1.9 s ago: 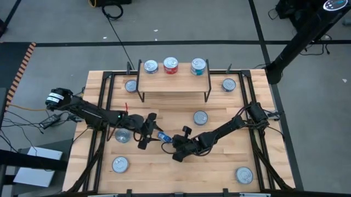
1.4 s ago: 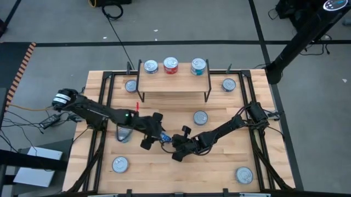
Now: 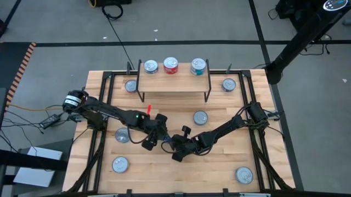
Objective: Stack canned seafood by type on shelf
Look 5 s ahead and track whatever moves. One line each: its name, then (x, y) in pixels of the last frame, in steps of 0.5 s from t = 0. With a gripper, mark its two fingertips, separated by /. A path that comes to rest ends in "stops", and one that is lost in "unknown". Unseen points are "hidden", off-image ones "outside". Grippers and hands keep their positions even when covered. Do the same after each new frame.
blue-label seafood can: (166, 138) (159, 119) (149, 87) (150, 69) (150, 65) stops
robot's left gripper: (164, 133)/(161, 138) (158, 116)/(156, 122) (145, 85)/(147, 90) (148, 66)/(149, 71) (149, 63)/(150, 68) (148, 61)/(149, 66) (147, 61)/(149, 69) (149, 63)/(150, 71) (147, 62)/(149, 70) (148, 63)/(149, 71) (149, 61)/(151, 69)

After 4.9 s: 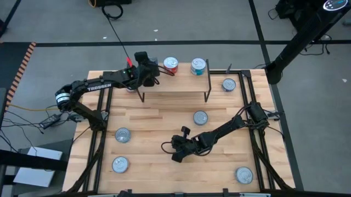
robot's left gripper: (149, 59)/(151, 67) (149, 62)/(151, 70) (150, 60)/(152, 67) (158, 67)/(158, 67) (168, 84)/(168, 84) (166, 108)/(166, 109) (164, 128)/(164, 129) stops
robot's right gripper: (171, 143)/(171, 142) (171, 143)/(171, 142) (171, 143)/(171, 142) (171, 143)/(171, 142) (175, 144)/(175, 144) (179, 147)/(179, 147) (176, 146)/(176, 146) stops

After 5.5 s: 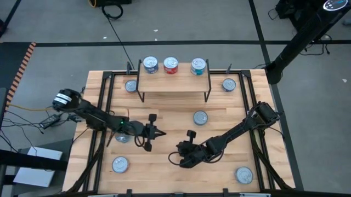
robot's left gripper: (166, 134)/(166, 134) (168, 136)/(168, 137) (168, 138)/(168, 138) (167, 140)/(167, 140) (167, 144)/(167, 145) (162, 149)/(162, 149) (147, 155)/(147, 156) (140, 159)/(139, 159) (137, 151)/(137, 151) (138, 142)/(138, 142) (135, 140)/(135, 140)
robot's right gripper: (177, 146)/(177, 146) (178, 143)/(178, 142) (177, 143)/(177, 142) (177, 145)/(178, 144) (186, 145)/(186, 144) (189, 147)/(189, 146) (188, 144)/(188, 143) (185, 142)/(185, 141) (184, 144)/(184, 144) (183, 147)/(183, 147) (181, 144)/(181, 143)

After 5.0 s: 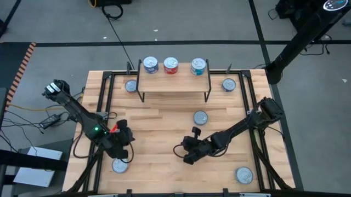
teal-label seafood can: hidden hidden (123, 136) (133, 143) (147, 141) (159, 141) stops
robot's left gripper: (135, 140)/(135, 140) (128, 137)/(128, 137) (126, 134)/(126, 134) (137, 144)/(137, 145) (151, 144)/(151, 144) (163, 141)/(163, 141) (166, 137)/(166, 137) (159, 129)/(159, 129) (163, 131)/(163, 131) (164, 134)/(164, 134) (164, 137)/(164, 137)
robot's right gripper: (181, 144)/(181, 143) (181, 141)/(181, 141) (185, 143)/(185, 143) (185, 143)/(185, 143) (185, 143)/(185, 143) (185, 143)/(185, 143) (178, 154)/(178, 153) (171, 152)/(171, 152) (167, 147)/(167, 146) (165, 143)/(165, 142) (165, 140)/(165, 140)

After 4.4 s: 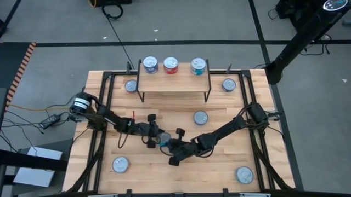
teal-label seafood can: (164, 140) (162, 141) (160, 141) (159, 142) (159, 143) (159, 143) (159, 143) (162, 134) (175, 106) (185, 93) (192, 84)
robot's left gripper: (164, 133)/(164, 133) (164, 136)/(164, 136) (163, 140)/(163, 140) (159, 134)/(159, 134) (155, 131)/(155, 131) stops
robot's right gripper: (165, 143)/(165, 143) (165, 141)/(165, 141) (165, 139)/(165, 139) (166, 141)/(167, 139) (159, 145)/(160, 136) (159, 146)/(159, 134) (160, 147)/(160, 136) (161, 143)/(160, 138) (176, 106)/(177, 102) (189, 87)/(190, 82) (193, 89)/(195, 82)

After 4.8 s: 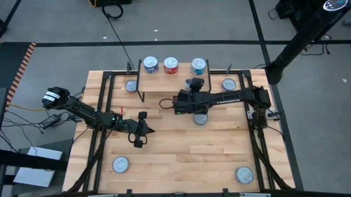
teal-label seafood can: (191, 85) (193, 83) (195, 81) hidden hidden hidden hidden (200, 82) stops
robot's left gripper: (155, 132)/(155, 132) (155, 132)/(155, 132) (154, 133)/(154, 133) (154, 133)/(154, 133) (154, 133)/(154, 133) (154, 133)/(154, 133) (154, 133)/(154, 133) (154, 133)/(154, 133) (154, 133)/(154, 133) (150, 144)/(150, 145) (136, 155)/(136, 156)
robot's right gripper: (192, 89)/(193, 83) (197, 89)/(199, 81) (202, 87)/(205, 79) (200, 84)/(205, 78) (192, 79)/(193, 79) (196, 81)/(196, 81) (203, 81)/(204, 81) (201, 81)/(201, 81) (196, 83)/(196, 83) (177, 104)/(177, 104) (176, 126)/(176, 126)

